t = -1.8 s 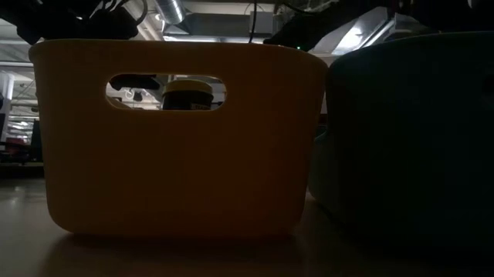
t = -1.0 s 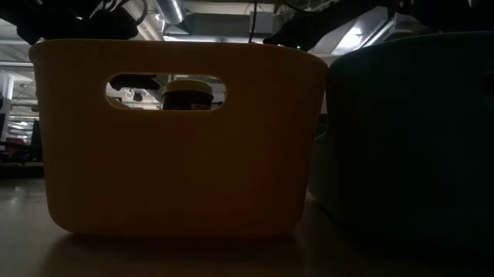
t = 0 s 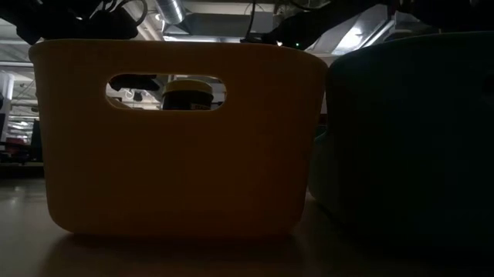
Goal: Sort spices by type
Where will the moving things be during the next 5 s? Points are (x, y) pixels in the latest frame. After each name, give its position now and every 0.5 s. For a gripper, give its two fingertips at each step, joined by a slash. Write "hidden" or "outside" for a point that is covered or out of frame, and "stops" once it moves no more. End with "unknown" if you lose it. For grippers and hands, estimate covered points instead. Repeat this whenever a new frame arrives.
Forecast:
left gripper: (160, 86)/(156, 75) (161, 79)/(156, 68) (149, 78)/(145, 67) (142, 81)/(137, 69) (141, 90)/(133, 79) (140, 94)/(131, 82) stops
right gripper: (238, 52)/(246, 62) (238, 52)/(246, 62) (238, 52)/(246, 62) (238, 52)/(246, 62) (238, 52)/(246, 62) (238, 52)/(246, 62) (242, 54)/(254, 64) (252, 62)/(274, 67) (271, 66)/(297, 66) (309, 68)/(336, 65) (357, 76)/(390, 74)

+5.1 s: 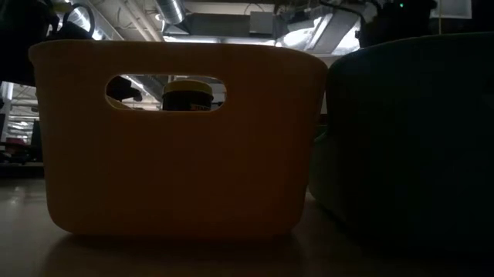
clear spice bottle with green herbs: hidden hidden hidden hidden hidden hidden (360, 35) (326, 36) (277, 32) (244, 27) (222, 25)
left gripper: (140, 94)/(131, 82) (140, 94)/(131, 82) (140, 94)/(131, 82) (140, 94)/(131, 82) (140, 94)/(131, 82) (140, 94)/(131, 82) (140, 94)/(131, 82) (140, 94)/(131, 82) (140, 94)/(131, 82) (139, 87)/(130, 74) (136, 73)/(128, 58)
right gripper: (367, 77)/(401, 75) (395, 83)/(432, 82) (401, 108)/(438, 106) (405, 111)/(436, 109) (408, 114)/(434, 113) (406, 105)/(428, 104) (369, 59)/(392, 53) (316, 41)/(339, 30) (266, 30)/(287, 20) (232, 20)/(247, 9) (210, 14)/(213, 0)

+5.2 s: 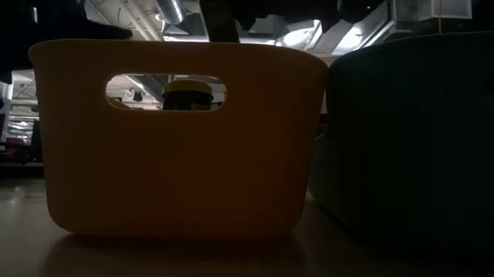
clear spice bottle with green herbs: (220, 23) (220, 23) (221, 25) (222, 26) (220, 27) (219, 25) (218, 24) (215, 26) (214, 34) (212, 39) (211, 42)
left gripper: (140, 51)/(132, 33) (160, 26)/(151, 9) (186, 30)/(178, 12) (206, 38)/(201, 20) (205, 43)/(200, 25) (207, 34)/(202, 17) (208, 25)/(204, 9) (228, 35)/(224, 20) (227, 36)/(224, 24) (226, 37)/(223, 27) (225, 38)/(222, 29)
right gripper: (208, 11)/(211, 0) (208, 11)/(211, 0) (205, 12)/(206, 0) (201, 14)/(200, 2) (199, 14)/(196, 4) (199, 13)/(198, 3) (200, 11)/(199, 1) (196, 12)/(195, 2) (194, 17)/(193, 7) (194, 22)/(191, 12) (200, 27)/(196, 11)

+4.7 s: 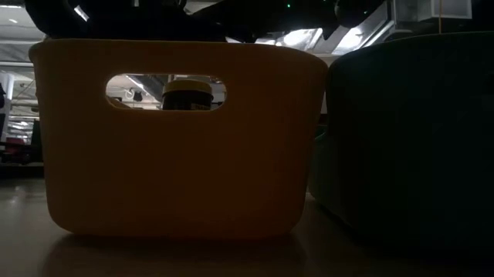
clear spice bottle with green herbs: (211, 41) (210, 42) (205, 75) hidden hidden hidden hidden hidden hidden hidden hidden
left gripper: (226, 38)/(223, 28) (225, 38)/(222, 29) (221, 79)/(216, 72) (225, 94)/(219, 88) (225, 97)/(218, 83) (225, 96)/(219, 83) (225, 96)/(219, 82) (225, 95)/(218, 83) (225, 95)/(217, 83) (213, 101)/(200, 91) (193, 109)/(174, 105)
right gripper: (194, 24)/(190, 14) (204, 29)/(201, 9) (237, 24)/(232, 8) (244, 45)/(241, 30) (245, 47)/(242, 33) (246, 49)/(243, 34) (247, 51)/(243, 36) (248, 54)/(244, 39) (250, 58)/(246, 42) (245, 67)/(241, 52) (238, 79)/(232, 67)

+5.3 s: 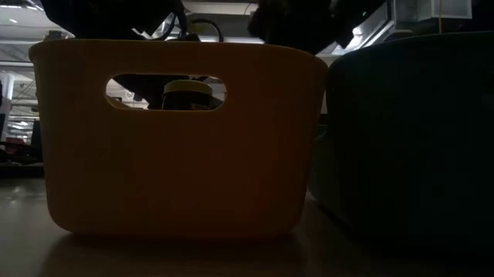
left gripper: (181, 115)/(158, 113) (180, 116)/(157, 115) (181, 119)/(158, 117) (186, 109)/(163, 108) (189, 92)/(167, 88) (165, 67)/(146, 63) (111, 60)/(89, 58) (54, 76)/(32, 83) (27, 107)/(5, 118) (25, 135)/(1, 143) (28, 145)/(2, 149)
right gripper: (233, 87)/(226, 76) (218, 100)/(213, 89) (217, 102)/(212, 92) (217, 104)/(213, 94) (222, 91)/(216, 88) (246, 67)/(236, 66) (277, 60)/(262, 48) (300, 34)/(279, 28) (348, 17)/(333, 11) (378, 15)/(366, 6) (385, 13)/(371, 5)

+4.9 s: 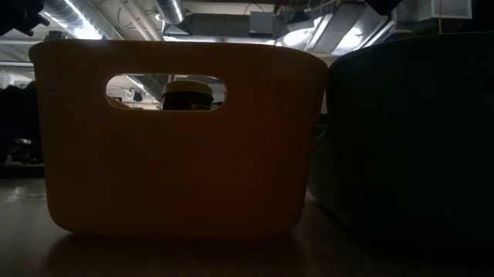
left gripper: (27, 152)/(2, 158) (31, 117)/(6, 114) (79, 62)/(60, 57) (183, 17)/(175, 16) (285, 46)/(274, 48) (349, 94)/(333, 98) (339, 124)/(323, 128) (342, 119)/(325, 124) (347, 102)/(327, 106) (342, 124)/(323, 129) (340, 123)/(320, 128)
right gripper: (384, 15)/(370, 5) (386, 8)/(375, 2) (387, 5)/(378, 1) outside outside outside outside outside outside outside outside

